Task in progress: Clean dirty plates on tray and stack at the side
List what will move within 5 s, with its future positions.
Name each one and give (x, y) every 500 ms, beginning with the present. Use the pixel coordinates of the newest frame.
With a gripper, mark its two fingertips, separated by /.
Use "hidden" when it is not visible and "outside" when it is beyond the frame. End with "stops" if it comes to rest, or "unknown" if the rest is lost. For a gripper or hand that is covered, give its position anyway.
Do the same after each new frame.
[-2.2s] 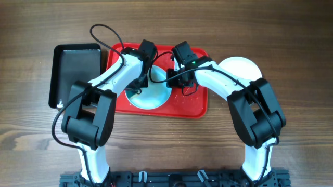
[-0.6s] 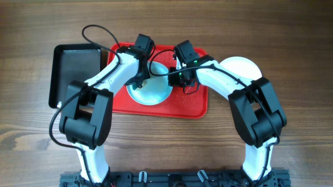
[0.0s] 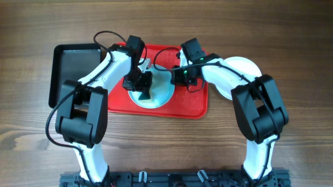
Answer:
light blue plate: (151, 87) (150, 83) (149, 80) (148, 82) (148, 84) (148, 81) (147, 80) (148, 81) (159, 71) (172, 60) (180, 53)
green and yellow sponge: (145, 94) (154, 84) (152, 79) (143, 84) (160, 89) (152, 80) (127, 73) (115, 65) (115, 69) (117, 74) (118, 75)
robot's left gripper: (147, 93)/(147, 93) (164, 91)/(165, 91) (143, 73)/(144, 73) (129, 89)/(129, 89) (160, 91)/(160, 91) (152, 78)/(152, 78) (125, 72)/(125, 72) (109, 59)/(109, 59) (115, 65)/(115, 65) (116, 71)/(116, 71) (116, 71)/(116, 71)
robot's right gripper: (172, 83)/(172, 83) (171, 83)/(171, 83) (171, 82)/(171, 82) (169, 84)/(169, 84) (169, 84)/(169, 84) (169, 83)/(170, 83) (168, 84)/(169, 84) (169, 84)/(169, 84) (185, 69)/(185, 69) (192, 64)/(193, 64) (196, 59)/(196, 59)

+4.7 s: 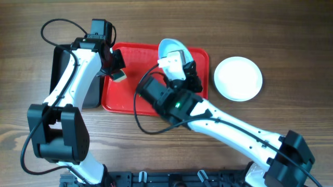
light blue plate: (176, 56) (180, 53) (175, 63) (177, 80) (222, 70) (238, 79) stops
green and yellow sponge: (118, 75) (118, 75) (118, 75) (118, 75) (118, 75) (115, 75) (101, 74) (87, 80) (84, 81) stops
robot's left gripper: (116, 71)/(116, 71) (116, 71)/(116, 71) (116, 70)/(116, 70) (116, 70)/(116, 70) (116, 70)/(116, 70) (116, 70)/(116, 70) (93, 71)/(93, 71) (78, 72)/(79, 72) (67, 84)/(90, 74) (48, 60)/(76, 48) (49, 61)/(77, 49)
robot's right gripper: (194, 62)/(194, 62) (196, 59)/(196, 59) (183, 70)/(183, 69) (198, 72)/(198, 72) (252, 76)/(252, 76) (252, 83)/(268, 94) (231, 67)/(251, 77) (205, 72)/(227, 76) (206, 70)/(227, 74) (213, 50)/(238, 53) (227, 47)/(253, 57)

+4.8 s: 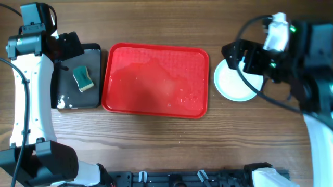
robot's left gripper: (49, 61)/(77, 49) (49, 61)/(77, 49) (49, 61)/(77, 49) (49, 61)/(77, 49) (49, 61)/(77, 49) (49, 61)/(77, 49) (49, 61)/(77, 49) (49, 61)/(77, 49) (55, 51)/(89, 41) (36, 81)/(73, 69) (70, 92)/(99, 88)
robot's right gripper: (223, 47)/(249, 54) (230, 45)/(259, 51) (227, 63)/(256, 60) (223, 89)/(249, 82) (222, 97)/(248, 90) (222, 101)/(247, 94) stops

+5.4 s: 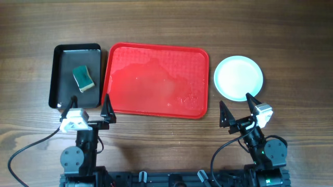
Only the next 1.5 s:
robot's left gripper: (78, 97)/(105, 94) (84, 101)/(110, 98) stops

